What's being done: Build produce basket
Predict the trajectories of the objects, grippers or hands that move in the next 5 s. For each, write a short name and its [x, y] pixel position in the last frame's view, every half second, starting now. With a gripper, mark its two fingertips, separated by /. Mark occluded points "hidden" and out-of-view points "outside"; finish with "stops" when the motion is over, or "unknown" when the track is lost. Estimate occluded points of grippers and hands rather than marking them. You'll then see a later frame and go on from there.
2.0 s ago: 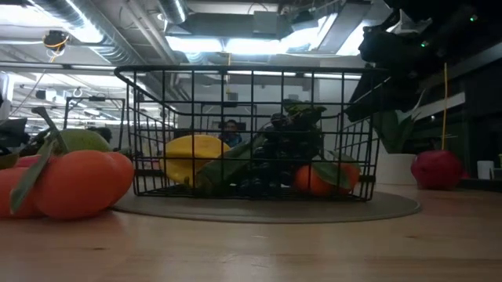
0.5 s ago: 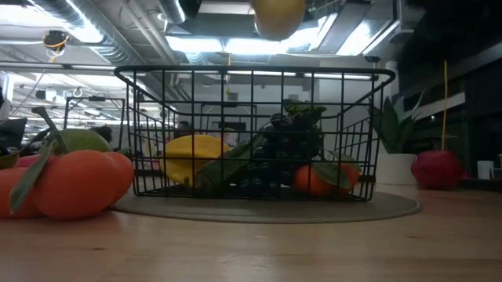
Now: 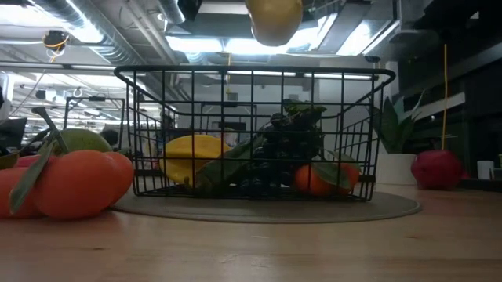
yellow pear: [274, 14] [267, 25] [288, 48] [309, 71] [321, 86] [334, 101] [339, 107] stops

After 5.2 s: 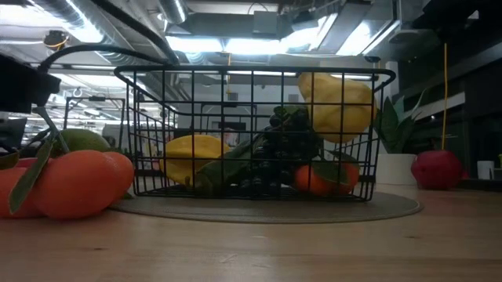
red carrot with green leaves: [47, 173] [44, 175] [33, 81] [42, 6] hidden hidden hidden [274, 24] [270, 41] [255, 78] [244, 97]
robot's left gripper: outside outside outside outside outside [233, 14]/[233, 11] [259, 52]/[259, 51] [268, 63]/[267, 63] [257, 82]/[258, 82] [234, 110]/[234, 110] [229, 114]/[230, 114]

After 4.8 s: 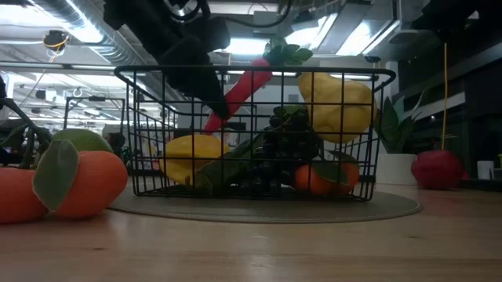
red carrot with green leaves: [248, 89] [239, 111] [230, 133] [221, 155] stops
robot's left gripper: [230, 114]/[230, 114] [225, 118]/[225, 118] [231, 96]/[232, 94] [232, 25]/[230, 12] [142, 30]/[129, 10] [40, 69]/[28, 62] [64, 55]/[69, 55] [48, 112]/[60, 113] [82, 140]/[94, 139] [124, 146]/[133, 141] [115, 146]/[123, 139]

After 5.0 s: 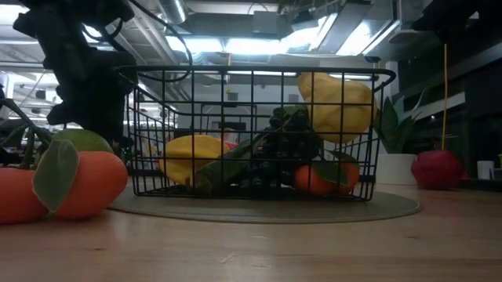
green mango: [76, 157] [60, 157] [52, 156] [49, 156] [40, 156] [18, 157] [1, 158] hidden hidden hidden hidden
robot's left gripper: [115, 146]/[123, 139] [94, 144]/[100, 135] [94, 142]/[99, 134] [97, 141]/[102, 133] [94, 153]/[100, 143] [63, 163]/[67, 152] outside outside outside outside outside

